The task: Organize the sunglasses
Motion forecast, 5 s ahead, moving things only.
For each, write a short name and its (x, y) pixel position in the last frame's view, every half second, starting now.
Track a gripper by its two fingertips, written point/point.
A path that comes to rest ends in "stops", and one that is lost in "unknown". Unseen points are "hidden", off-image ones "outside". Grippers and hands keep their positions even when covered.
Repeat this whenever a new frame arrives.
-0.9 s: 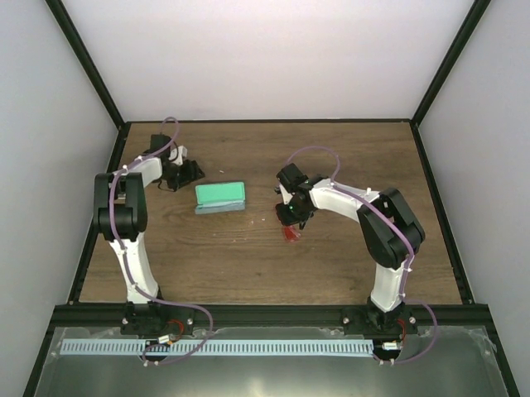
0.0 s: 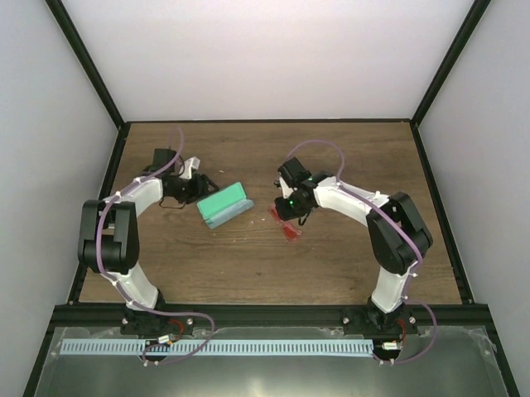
grey-blue glasses case with green lining: (225, 205) (238, 209) (243, 211) (248, 212) (253, 213) (256, 213) (257, 213) (260, 213) (268, 214) (276, 214) (276, 214)
robot's left gripper: (208, 194)/(218, 189) (218, 206)/(228, 202) (211, 205)/(222, 201) (219, 219)/(230, 214) (229, 218)/(240, 214) (232, 216)/(243, 212) (233, 214)/(244, 211) (236, 215)/(247, 212) (251, 221)/(263, 219) stops
robot's right gripper: (279, 216)/(284, 214) (282, 216)/(287, 215) (273, 208)/(279, 207) (275, 215)/(287, 211) (284, 226)/(293, 224) (280, 222)/(291, 219) (285, 225)/(290, 223) (284, 215)/(288, 214) (280, 207)/(284, 206) (280, 212)/(284, 211) (278, 215)/(282, 214)

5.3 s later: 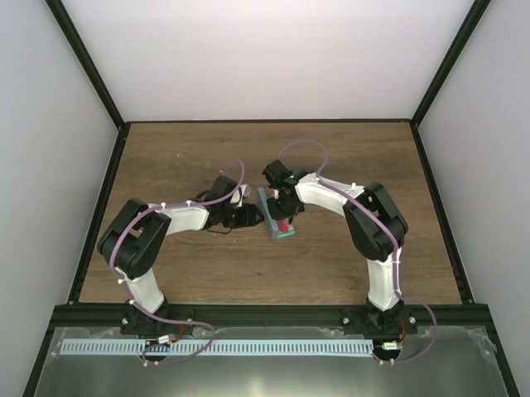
robot's left gripper: (251, 221)/(263, 219) (251, 221)/(263, 220) (245, 227)/(258, 225) (241, 228)/(255, 227) (241, 228)/(254, 227) (242, 227)/(255, 225) (244, 226)/(257, 224) (236, 213)/(254, 212) (180, 187)/(211, 185) (134, 200)/(163, 188) (136, 191)/(165, 183)
robot's right gripper: (279, 215)/(283, 214) (277, 214)/(286, 211) (277, 196)/(284, 195) (254, 207)/(258, 207) (261, 211)/(265, 211) (270, 209)/(274, 209) (278, 215)/(283, 215) (280, 193)/(298, 192) (325, 162)/(355, 162) (352, 185)/(381, 187) (342, 188)/(371, 185)

